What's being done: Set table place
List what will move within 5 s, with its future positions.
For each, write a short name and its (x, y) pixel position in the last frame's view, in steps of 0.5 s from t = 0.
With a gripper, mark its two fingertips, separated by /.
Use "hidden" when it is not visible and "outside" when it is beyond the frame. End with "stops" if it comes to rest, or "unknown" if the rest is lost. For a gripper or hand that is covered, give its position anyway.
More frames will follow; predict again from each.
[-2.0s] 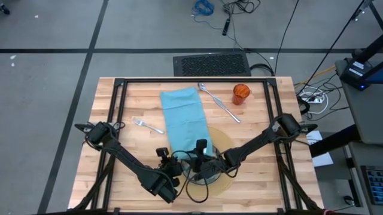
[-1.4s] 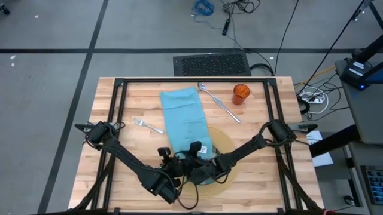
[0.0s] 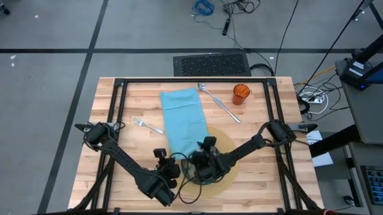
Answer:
light blue cloth napkin: (186, 124) (186, 124) (186, 124) (186, 124) (186, 121) (184, 116) (182, 113) (182, 111) stops
robot's left gripper: (175, 158)/(175, 158) (174, 158)/(174, 158) (174, 159)/(174, 159) (173, 159)/(173, 159) (175, 147)/(175, 147) (173, 132)/(173, 132) (165, 123)/(165, 123) (163, 112)/(163, 112) (162, 102)/(162, 102) (162, 102)/(162, 102) (162, 98)/(162, 98)
robot's right gripper: (196, 147)/(198, 142) (200, 147)/(202, 142) (203, 148)/(204, 144) (204, 148)/(204, 147) (204, 138)/(204, 138) (201, 128)/(201, 128) (197, 118)/(197, 118) (194, 106)/(194, 106) (193, 96)/(193, 96) (193, 94)/(193, 94) (191, 93)/(191, 93)

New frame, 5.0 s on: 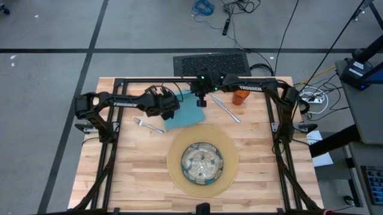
robot's left gripper: (162, 98)/(162, 98) (161, 95)/(161, 95) (161, 99)/(161, 99) (160, 94)/(163, 97) (159, 110)/(161, 114) (162, 118)/(164, 122) (170, 122)/(171, 126) (169, 126)/(170, 130) stops
robot's right gripper: (191, 93)/(191, 93) (185, 89)/(185, 89) (188, 89)/(188, 89) (188, 90)/(189, 85) (197, 111)/(197, 107) (201, 126)/(200, 122) (200, 129)/(198, 126) (208, 140)/(206, 135) (201, 130)/(199, 125) (201, 127)/(199, 122) (199, 125)/(198, 119)

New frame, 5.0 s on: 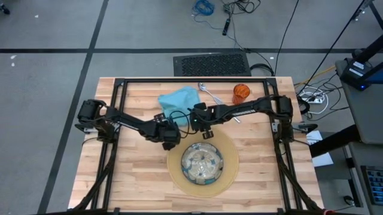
robot's left gripper: (170, 126)/(171, 130) (172, 125)/(173, 129) (174, 124)/(175, 128) (176, 124)/(177, 128) (176, 123)/(177, 127) (176, 123)/(177, 127) (175, 122)/(176, 126) (173, 122)/(174, 125) (172, 121)/(172, 121) (172, 116)/(172, 116) (171, 113)/(171, 113)
robot's right gripper: (199, 125)/(198, 119) (198, 125)/(197, 120) (200, 124)/(199, 119) (202, 122)/(200, 117) (200, 120)/(199, 115) (200, 121)/(199, 118) (198, 119)/(198, 119) (198, 119)/(198, 119) (197, 120)/(197, 120) (193, 117)/(193, 117) (196, 107)/(196, 107)

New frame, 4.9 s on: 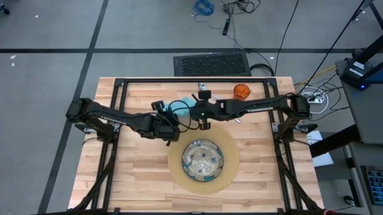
light blue cloth napkin: (181, 112) (185, 118) (190, 117) (196, 116) (203, 114) (207, 112) (207, 111) (206, 110) (201, 112) (198, 112) (196, 112)
robot's left gripper: (170, 113)/(170, 113) (173, 114)/(173, 114) (177, 115)/(177, 115) (192, 120)/(192, 120) (202, 114)/(202, 114) (209, 110)/(209, 110) (206, 109)/(206, 109) (208, 106)/(208, 106) (196, 111)/(196, 111) (185, 112)/(185, 112) (180, 109)/(180, 109)
robot's right gripper: (195, 108)/(195, 108) (198, 107)/(198, 107) (201, 102)/(201, 102) (204, 96)/(204, 96) (206, 89)/(206, 89) (209, 85)/(209, 85) (206, 85)/(206, 85) (204, 86)/(204, 86) (197, 91)/(197, 91) (196, 91)/(196, 91) (192, 90)/(192, 90)

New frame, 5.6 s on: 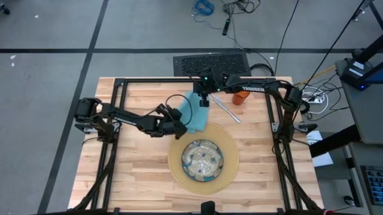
light blue cloth napkin: (193, 112) (194, 113) (196, 114) (199, 119) (200, 121) (200, 122) (195, 121) (191, 122) (189, 123) stops
robot's left gripper: (179, 112)/(179, 112) (189, 118)/(189, 118) (196, 128)/(196, 128) (203, 133)/(203, 134) (204, 131)/(206, 138) (196, 128)/(198, 134) (187, 124)/(189, 130) (175, 125)/(177, 131) (174, 117)/(177, 123) (158, 118)/(161, 124) (154, 123)/(156, 129)
robot's right gripper: (193, 91)/(193, 91) (195, 96)/(195, 96) (201, 100)/(201, 100) (206, 97)/(206, 97) (206, 98)/(206, 98) (205, 109)/(205, 109) (198, 112)/(198, 112) (191, 111)/(191, 111) (188, 112)/(188, 112) (183, 123)/(183, 123) (181, 127)/(181, 127)

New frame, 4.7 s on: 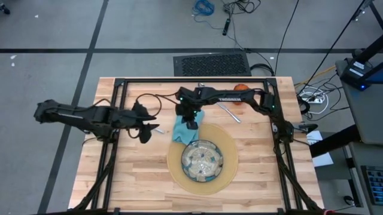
robot's left gripper: (157, 119)/(159, 125) (152, 121)/(153, 128) (132, 113)/(130, 121) (128, 113)/(126, 120) (128, 114)/(126, 121) (131, 117)/(129, 124) stops
robot's right gripper: (182, 122)/(182, 122) (173, 125)/(173, 125) (160, 128)/(160, 126) (151, 132)/(151, 130) (156, 124)/(156, 124) (153, 128)/(153, 127) (151, 125)/(151, 122) (153, 118)/(153, 114) (158, 115)/(158, 111) (164, 115)/(164, 111) (167, 112)/(167, 108)

